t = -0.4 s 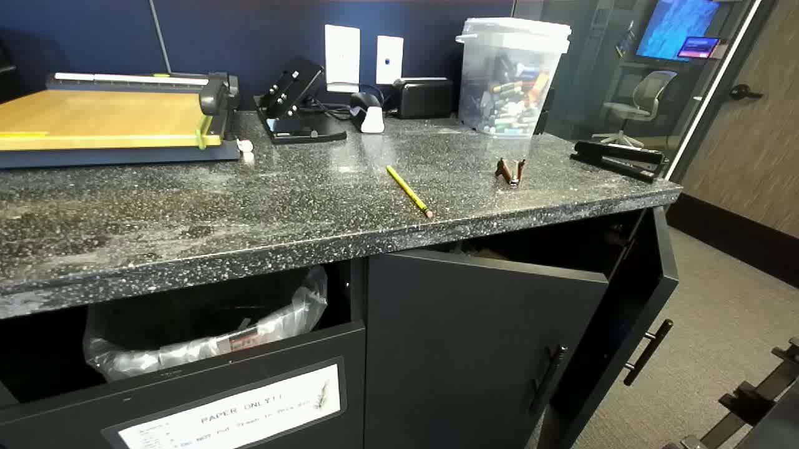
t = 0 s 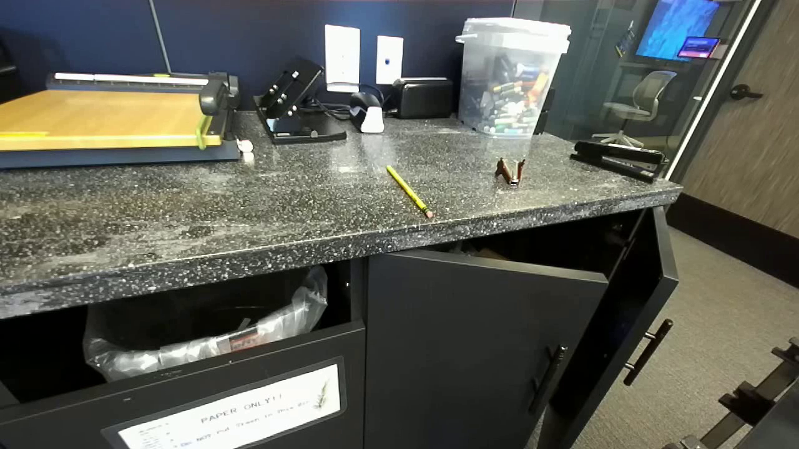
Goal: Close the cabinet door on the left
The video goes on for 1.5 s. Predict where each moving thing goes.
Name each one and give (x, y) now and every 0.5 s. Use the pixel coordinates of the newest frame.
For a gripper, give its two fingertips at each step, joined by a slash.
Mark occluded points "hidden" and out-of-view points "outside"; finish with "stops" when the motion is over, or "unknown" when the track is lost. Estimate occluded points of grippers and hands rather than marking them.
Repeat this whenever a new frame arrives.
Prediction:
black Robotiq gripper: outside (672, 218)/(769, 210) (603, 282)/(696, 284) (538, 305)/(619, 313)

